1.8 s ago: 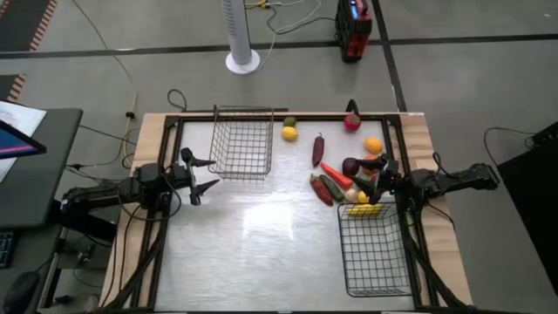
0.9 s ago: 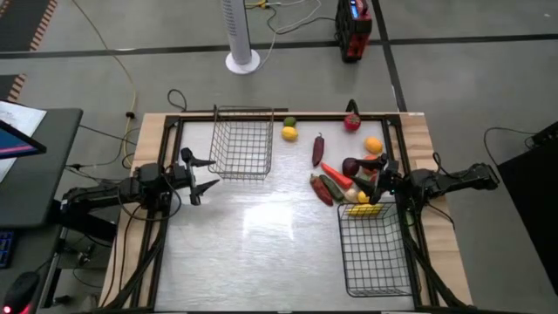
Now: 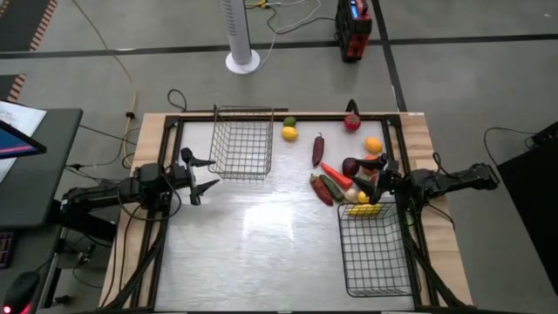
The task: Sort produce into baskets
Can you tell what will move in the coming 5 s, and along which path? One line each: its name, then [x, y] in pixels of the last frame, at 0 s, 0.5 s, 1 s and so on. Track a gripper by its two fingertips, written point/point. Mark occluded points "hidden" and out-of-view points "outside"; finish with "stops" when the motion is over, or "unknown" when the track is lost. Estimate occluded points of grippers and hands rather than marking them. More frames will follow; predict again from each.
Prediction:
dark red apple: [350, 167] [350, 167] [350, 167] [350, 167] [350, 167] [350, 167] [350, 167] [347, 166] [318, 162] [276, 154] [254, 148]
robot's left gripper: [216, 164]/[219, 180] [213, 162]/[214, 178] [204, 151]/[206, 166] [191, 137]/[194, 151] [221, 137]/[227, 152] [225, 139]/[231, 155] [227, 141]/[232, 157] [234, 142]/[239, 157] stops
robot's right gripper: [351, 176]/[355, 160] [357, 166]/[361, 152] [360, 159]/[364, 146] [352, 163]/[356, 151] [342, 156]/[353, 145] [340, 167]/[353, 153] [343, 172]/[356, 158] [346, 172]/[356, 160] [316, 163]/[325, 150] [268, 157]/[273, 140] [255, 151]/[261, 132]

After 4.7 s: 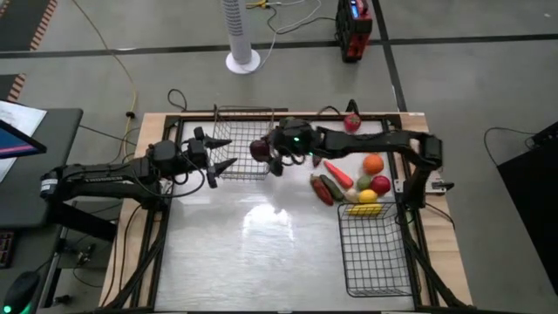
dark red apple: [260, 150] [249, 145] [237, 137] stops
yellow lemon: hidden hidden [289, 133] [289, 133] [290, 134] [285, 138] [269, 144] [254, 150] [252, 160] stops
green lime: hidden hidden hidden hidden hidden hidden hidden hidden [291, 126] [292, 128] [294, 141]
robot's right gripper: [256, 155]/[261, 137] [265, 137]/[272, 120] [282, 137]/[292, 122] [282, 140]/[291, 126] [285, 140]/[292, 129] [285, 144]/[290, 134] [255, 128]/[261, 116] [251, 140]/[257, 124] [272, 118]/[284, 107] [280, 120]/[292, 110] [282, 126]/[293, 118]

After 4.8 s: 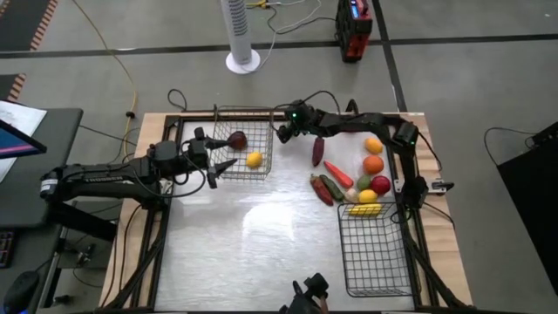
green lime: [292, 129] [297, 159] [298, 158] [299, 159] [300, 160] hidden hidden [254, 150] [253, 169] stops
robot's left gripper: [232, 143]/[237, 159] [233, 144]/[237, 160] [233, 145]/[237, 161] [233, 145]/[237, 161] [233, 145]/[237, 161] [233, 145]/[237, 161] [233, 143]/[237, 159] [225, 124]/[232, 142] [243, 117]/[248, 136] [244, 120]/[248, 138] [245, 122]/[249, 140]
robot's right gripper: [280, 127]/[292, 118] [283, 129]/[293, 120] [290, 150]/[297, 137] [296, 166]/[300, 152] [294, 165]/[298, 151] [296, 163]/[300, 152] [269, 144]/[274, 130] [253, 155]/[256, 140] [284, 150]/[291, 134] [306, 146]/[319, 136] [313, 147]/[325, 139]

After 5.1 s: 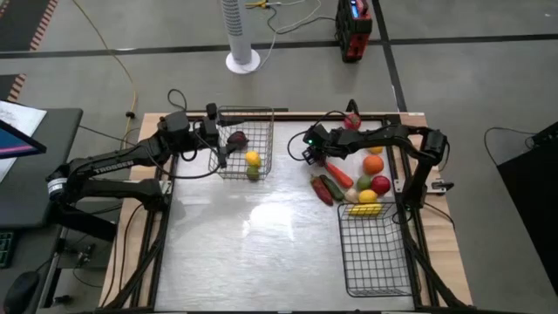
purple eggplant: [321, 151] [322, 152] [323, 152] [331, 171] [343, 202] [354, 228] stops
robot's right gripper: [312, 149]/[324, 141] [312, 154]/[323, 146] [314, 156]/[319, 151] [310, 177]/[314, 169] [350, 231]/[353, 222] [358, 225]/[365, 213] [340, 170]/[351, 161] [331, 174]/[338, 163] [337, 179]/[344, 169] [340, 183]/[347, 175] [340, 180]/[346, 174]

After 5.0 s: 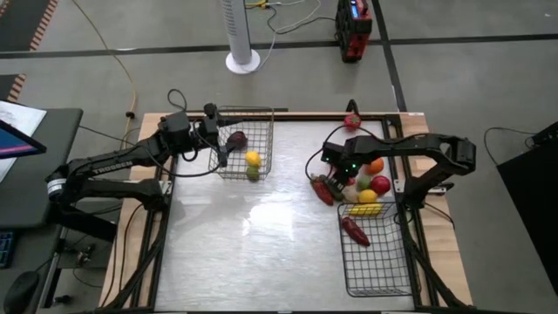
orange carrot: [343, 172] [354, 189] [369, 222] stops
red chili pepper: [321, 190] [321, 190] [321, 190] [321, 190] [321, 190] [321, 190] [321, 190] [321, 190] [323, 190] [321, 185] [346, 209]
robot's left gripper: [242, 121]/[247, 138] [241, 122]/[246, 139] [230, 120]/[235, 138] [237, 124]/[242, 141] stops
robot's right gripper: [340, 180]/[346, 174] [359, 204]/[365, 196] [376, 229]/[386, 219] [370, 192]/[382, 182] [379, 186]/[391, 178] [362, 186]/[375, 175] [319, 190]/[328, 177] [314, 189]/[322, 175] [315, 190]/[320, 179] [316, 184]/[319, 176] [337, 188]/[342, 179]

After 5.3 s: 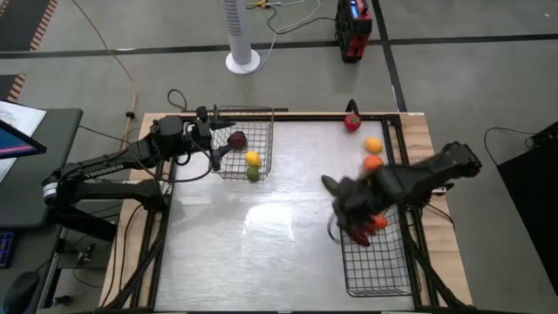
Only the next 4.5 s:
red chili pepper: [362, 224] [368, 248] stops
dark green cucumber: [334, 188] [334, 188] [334, 188] [334, 188] [335, 188] [336, 186] [345, 199] [357, 219] [372, 230] [372, 230]
robot's right gripper: [350, 215]/[357, 205] [347, 217]/[358, 204] [328, 185]/[338, 174] [329, 188]/[338, 177] [330, 191]/[338, 181] [331, 193]/[335, 187] [334, 190]/[339, 183] [358, 232]/[366, 220] [350, 211]/[360, 199] [343, 187]/[352, 177]

